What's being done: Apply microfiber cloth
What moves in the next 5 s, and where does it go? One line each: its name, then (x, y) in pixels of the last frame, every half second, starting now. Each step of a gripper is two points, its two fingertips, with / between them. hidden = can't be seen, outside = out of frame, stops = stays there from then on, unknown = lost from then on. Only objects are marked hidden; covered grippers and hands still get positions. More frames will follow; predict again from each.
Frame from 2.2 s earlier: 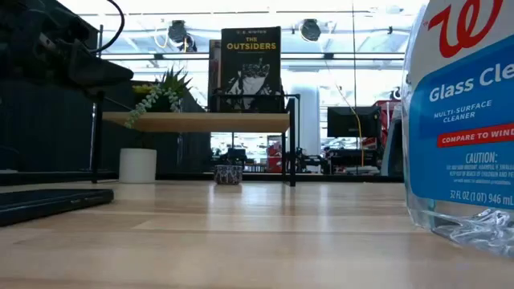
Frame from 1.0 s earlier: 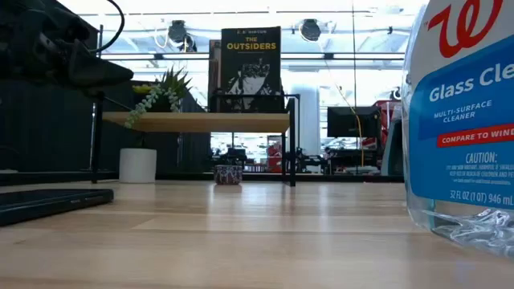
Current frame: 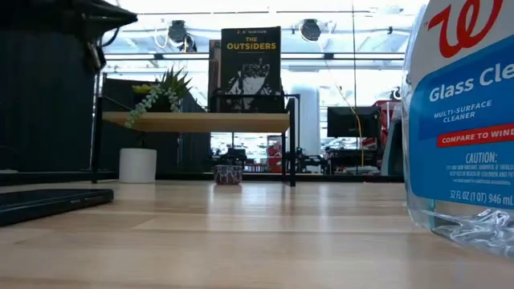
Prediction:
black smartphone: (42, 206) (42, 206) (42, 206) (44, 206) (50, 206) (57, 207) stops
left gripper: (137, 16)/(135, 20) (81, 44)/(96, 88) (4, 110)/(31, 136) (3, 163)/(26, 167) (6, 198)/(39, 183) (15, 207)/(51, 188) (19, 207)/(53, 188) (21, 207)/(53, 188) (22, 207)/(54, 188) (27, 207)/(56, 188) (32, 208)/(59, 188)
right gripper: outside outside outside outside outside (398, 26)/(401, 29) (324, 12)/(326, 15) (220, 29)/(223, 32) (163, 120)/(167, 122) (120, 189)/(124, 187) (99, 202)/(113, 197)

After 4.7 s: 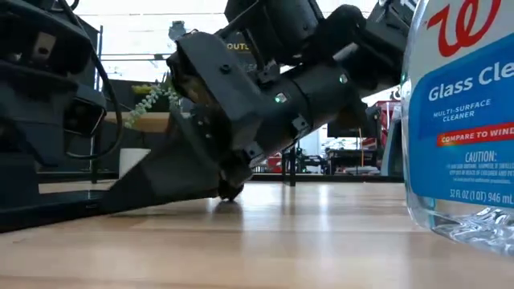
black smartphone: (60, 207) (59, 207) (55, 206) (51, 204) (47, 202) (45, 199) (44, 196) (71, 144) (116, 94) (188, 56) (194, 31)
left gripper: (31, 207)/(58, 188) (34, 208)/(60, 188) (51, 194)/(61, 189) (68, 181)/(62, 191) (85, 167)/(63, 193) (92, 173)/(65, 193) (98, 178)/(68, 193) (129, 118)/(107, 129) (171, 53)/(156, 65) (208, 18)/(196, 29) (209, 2)/(198, 10)
right gripper: (98, 207)/(103, 204) (100, 199)/(120, 193) (103, 196)/(119, 191) (106, 192)/(117, 189) (109, 189)/(115, 187) (110, 187)/(116, 185) (112, 185)/(116, 184) (178, 125)/(183, 126) (245, 69)/(250, 71) outside outside

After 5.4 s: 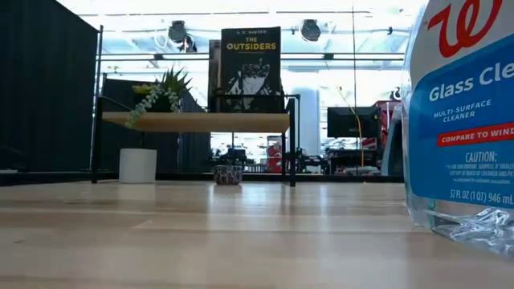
black smartphone: hidden hidden hidden hidden hidden (336, 2) (339, 3) (309, 5) (310, 8) stops

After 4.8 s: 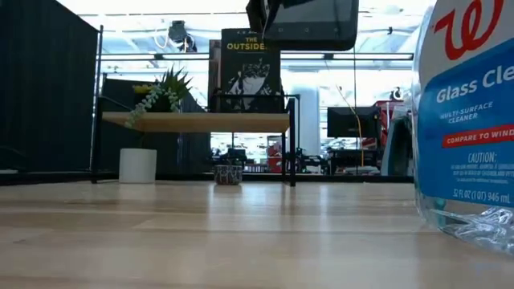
black smartphone: (312, 11) (312, 10) (313, 12) (314, 13) (314, 14) (315, 15) (316, 18) (317, 18) (324, 15) (313, 12) (303, 10)

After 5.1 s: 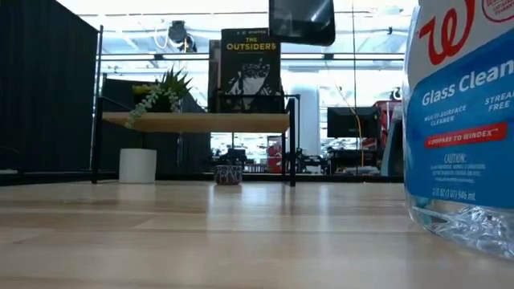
black smartphone: (301, 10) (318, 4) (327, 3) (328, 5) (329, 12) (330, 15) (331, 17) (311, 28) (285, 41) (224, 23) (151, 22)
glass cleaner spray bottle: (474, 120) (474, 120) (471, 119) (469, 119) (468, 119) (466, 118) (464, 118) (466, 118) (469, 117) (464, 115) (336, 110)

